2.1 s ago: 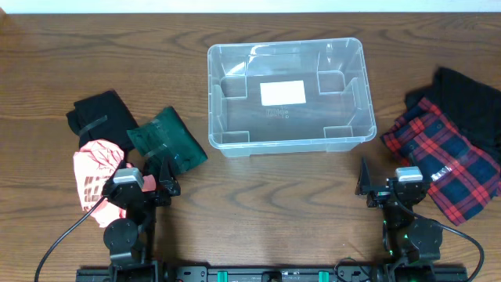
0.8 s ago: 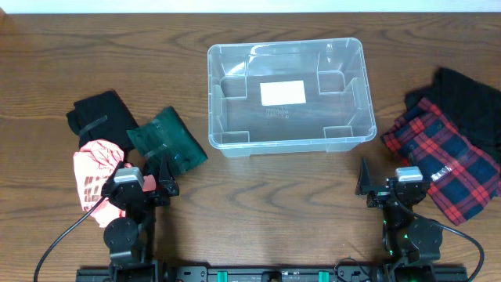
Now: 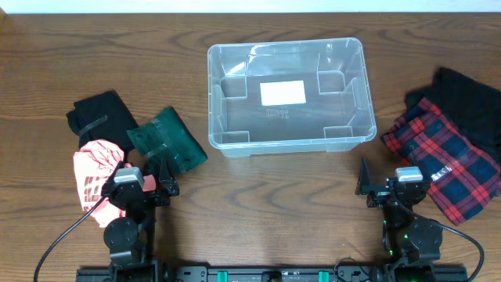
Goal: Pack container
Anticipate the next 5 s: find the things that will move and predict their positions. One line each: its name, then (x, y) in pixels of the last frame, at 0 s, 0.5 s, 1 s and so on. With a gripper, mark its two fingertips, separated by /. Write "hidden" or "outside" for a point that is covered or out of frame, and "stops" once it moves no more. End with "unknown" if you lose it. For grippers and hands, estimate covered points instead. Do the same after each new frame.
red plaid garment: (443, 160) (443, 160) (443, 160) (443, 160) (443, 160) (443, 160) (443, 160) (445, 159) (443, 141) (405, 77) (336, 46)
robot's right gripper: (363, 158)/(408, 155) (374, 153)/(421, 153) (383, 155)/(432, 154) (399, 164)/(448, 161) (406, 176)/(449, 166) (406, 176)/(446, 165) (418, 176)/(457, 172) (428, 175)/(446, 174) (435, 171)/(437, 171) (423, 78)/(425, 78) (313, 70)/(315, 69)

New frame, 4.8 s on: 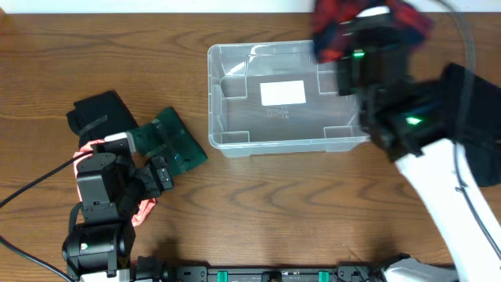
red plaid garment: (369, 23) (287, 79) (277, 93) (279, 97) stops
large black garment: (463, 125) (463, 125) (463, 125) (463, 125) (463, 123) (455, 116) (446, 110) (423, 104) (337, 100) (268, 97) (269, 99)
robot's right gripper: (354, 52)/(356, 52) (287, 106)/(289, 104) (275, 106)/(306, 84) (375, 83)/(421, 74) (414, 126)/(455, 128) (424, 129)/(464, 134) (447, 134)/(450, 134) (416, 88)/(419, 88) (320, 80)/(323, 79) (299, 119)/(301, 117) (303, 121)/(319, 105)

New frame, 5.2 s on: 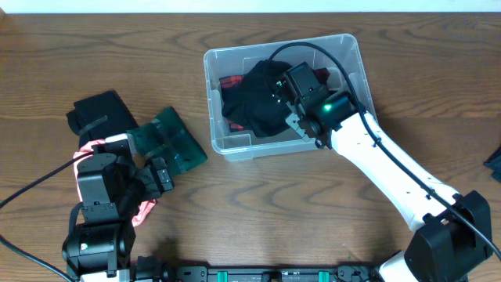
clear plastic bin: (289, 97) (287, 95) (288, 95) (292, 96) (307, 96) (309, 99) (307, 100) stops
red plaid garment: (277, 99) (275, 97) (275, 97) (277, 95) (289, 94) (292, 96) (289, 96) stops
large black garment: (270, 99) (278, 102) (277, 104) (281, 105) (297, 104) (295, 105) (296, 108) (297, 110) stops
robot's right gripper: (303, 117)/(320, 101) (291, 88)/(308, 75) (282, 129)/(292, 121) (277, 128)/(291, 117) (297, 125)/(317, 119) (287, 136)/(309, 127) (289, 141)/(309, 129) (277, 94)/(309, 77) (268, 94)/(299, 77) (275, 108)/(306, 91) (420, 93)/(466, 105)

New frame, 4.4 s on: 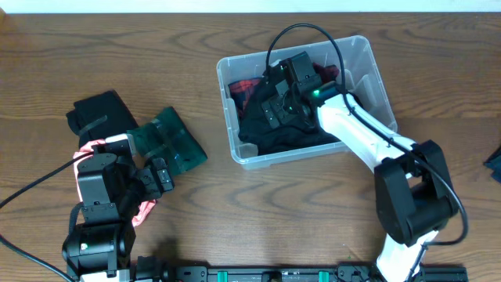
folded navy garment: (498, 164) (498, 164) (498, 164) (498, 164) (498, 159) (493, 139) (407, 80) (352, 66) (337, 89) (328, 103) (329, 102)
robot's right gripper: (268, 111)/(296, 93) (391, 81)/(438, 88) (461, 157)/outside (486, 168)/outside outside (499, 154)/(499, 154) (430, 65)/(430, 65) (353, 56)/(353, 56) (336, 91)/(363, 71) (350, 58)/(354, 56) (338, 116)/(341, 115)

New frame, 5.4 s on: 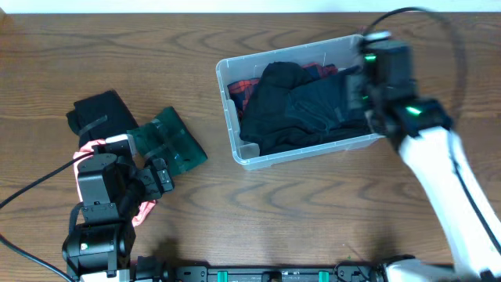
clear plastic bin: (305, 102) (305, 102) (296, 101) (292, 102) stops
large black garment: (298, 111) (298, 111) (289, 109) (283, 108) stops
folded navy garment: (330, 100) (330, 99) (323, 102) (317, 104) stops
pink printed garment: (111, 184) (111, 184) (111, 184) (111, 184) (111, 184) (111, 184) (110, 179) (109, 173) (107, 166) (150, 122) (218, 104)
robot's left gripper: (124, 168)/(165, 159) (124, 168)/(165, 159) (124, 168)/(165, 159) (124, 168)/(165, 159) (124, 167)/(165, 158) (105, 180)/(141, 160) (90, 188)/(121, 162) (112, 185)/(118, 180) (99, 165)/(101, 164) (139, 120)/(140, 120) (221, 103)/(223, 103)
robot's right gripper: (368, 74)/(372, 74) (420, 113)/(423, 114) (387, 131)/(387, 131) (375, 141)/(380, 141) (383, 142)/(400, 145) (383, 142)/(400, 145) (384, 142)/(401, 145) (384, 141)/(401, 144) (384, 142)/(401, 145) (385, 140)/(400, 143) (393, 133)/(410, 136)

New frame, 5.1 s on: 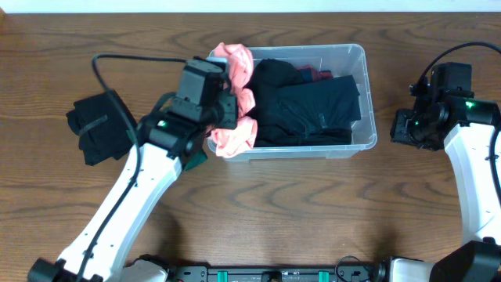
pink printed garment: (233, 101) (242, 93) (244, 97) (246, 101) stops
folded dark green garment: (167, 145) (167, 145) (167, 145) (167, 145) (167, 145) (167, 145) (167, 145) (167, 145) (166, 143) (163, 123) (162, 98)
robot's left gripper: (228, 98)/(230, 98) (236, 92)/(238, 92) (220, 94)/(258, 99) (211, 73)/(254, 80) (228, 106)/(263, 112) (197, 88)/(240, 93) (105, 143)/(145, 126) (136, 154)/(160, 135) (154, 153)/(162, 147) (139, 123)/(142, 121) (202, 95)/(205, 96)

